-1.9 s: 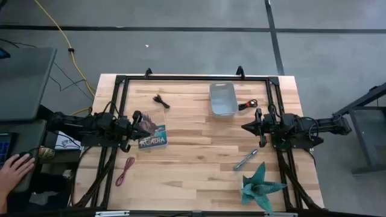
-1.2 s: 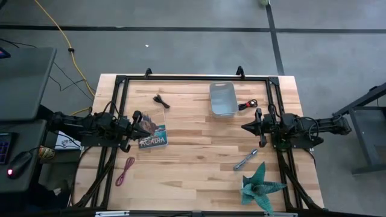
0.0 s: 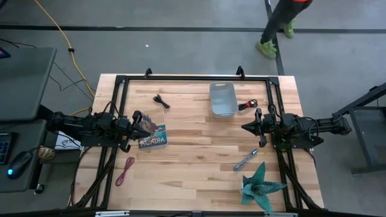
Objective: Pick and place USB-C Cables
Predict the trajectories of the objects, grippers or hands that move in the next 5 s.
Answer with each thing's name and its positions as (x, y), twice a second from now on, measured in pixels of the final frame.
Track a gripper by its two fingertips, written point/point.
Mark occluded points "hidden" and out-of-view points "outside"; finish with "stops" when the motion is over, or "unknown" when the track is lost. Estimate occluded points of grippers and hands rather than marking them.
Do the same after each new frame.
robot's left gripper: (150, 135)/(150, 135) (150, 135)/(150, 135) (150, 135)/(150, 135) (150, 135)/(150, 135) (150, 135)/(150, 135) (150, 125)/(150, 125) (160, 99)/(163, 106) (171, 98)/(171, 106) (168, 103)/(167, 110) (167, 104)/(166, 109) (174, 101)/(174, 101)

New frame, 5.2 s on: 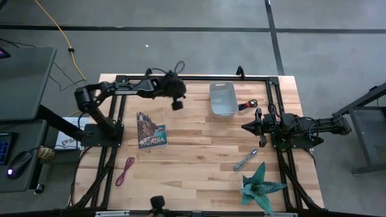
small black bundled cable: hidden (203, 88) (204, 91) (204, 92) (204, 93) (204, 96) (204, 97) (204, 99) hidden hidden hidden
robot's left gripper: (187, 91)/(187, 91) (206, 84)/(206, 84) (205, 85)/(205, 85) (205, 85)/(205, 85) (205, 87)/(205, 87) (205, 91)/(205, 91) (207, 96)/(207, 96) (207, 96)/(207, 96) (206, 92)/(206, 95) (194, 87)/(193, 94) (179, 98)/(178, 105)
robot's right gripper: (241, 126)/(241, 126) (241, 126)/(241, 126) (241, 126)/(241, 126) (242, 125)/(242, 125) (243, 117)/(243, 117) (211, 107)/(212, 102) (198, 105)/(202, 96) (200, 101)/(201, 99) (201, 101)/(201, 100) (216, 95)/(217, 94) (224, 90)/(225, 90)

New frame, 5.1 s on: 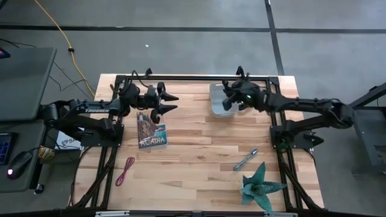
robot's left gripper: (179, 100)/(178, 107) (180, 108)/(178, 115) (180, 109)/(178, 116) (180, 109)/(178, 116) (180, 107)/(179, 114) (180, 108)/(179, 115) (181, 109)/(179, 115) (181, 106)/(180, 113) stops
robot's right gripper: (224, 89)/(225, 89) (218, 97)/(219, 97) (220, 102)/(221, 101) (219, 103)/(222, 101) (219, 95)/(224, 90) (225, 95)/(230, 89) (225, 107)/(229, 100) (231, 113)/(234, 106) (235, 104)/(239, 98) (246, 107)/(252, 103) (244, 110)/(249, 105)

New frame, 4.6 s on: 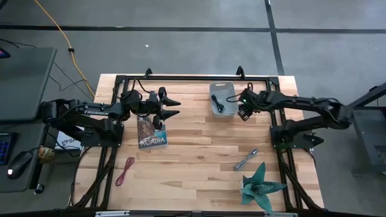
black cable with red strap: hidden hidden (248, 105) (248, 105) hidden hidden hidden hidden hidden (246, 91) (235, 91)
robot's right gripper: (246, 109)/(251, 104) (241, 108)/(247, 104) (246, 100)/(254, 99) (247, 96)/(254, 98) (248, 102)/(254, 106) (245, 102)/(251, 106) (243, 103)/(248, 107) (245, 104)/(248, 107) (247, 104)/(248, 104) (243, 92)/(244, 92) (223, 94)/(223, 93)

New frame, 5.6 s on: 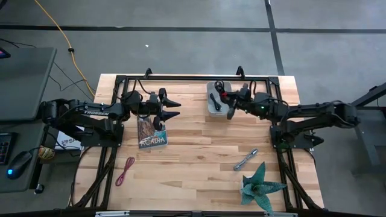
black cable with red strap: (221, 90) hidden hidden hidden hidden hidden hidden hidden (220, 99) stops
robot's right gripper: (220, 94)/(221, 93) (217, 98)/(218, 97) (216, 100)/(217, 99) (216, 101)/(218, 100) (215, 102)/(219, 99) (214, 101)/(221, 96) (215, 94)/(222, 88) (217, 113)/(221, 105) stops

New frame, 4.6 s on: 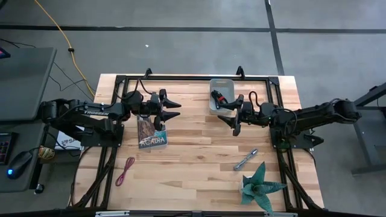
silver-blue pen: (245, 160) (245, 160) (245, 160) (245, 160) (245, 160) hidden hidden hidden hidden (218, 146) (200, 129)
robot's right gripper: (218, 116)/(219, 106) (218, 115)/(219, 106) (217, 129)/(216, 119) (238, 153)/(238, 143) (245, 161)/(243, 151) (248, 162)/(245, 153) (248, 161)/(246, 153) (247, 158)/(247, 157) (247, 157)/(247, 156) (228, 149)/(227, 149) (198, 131)/(198, 130)

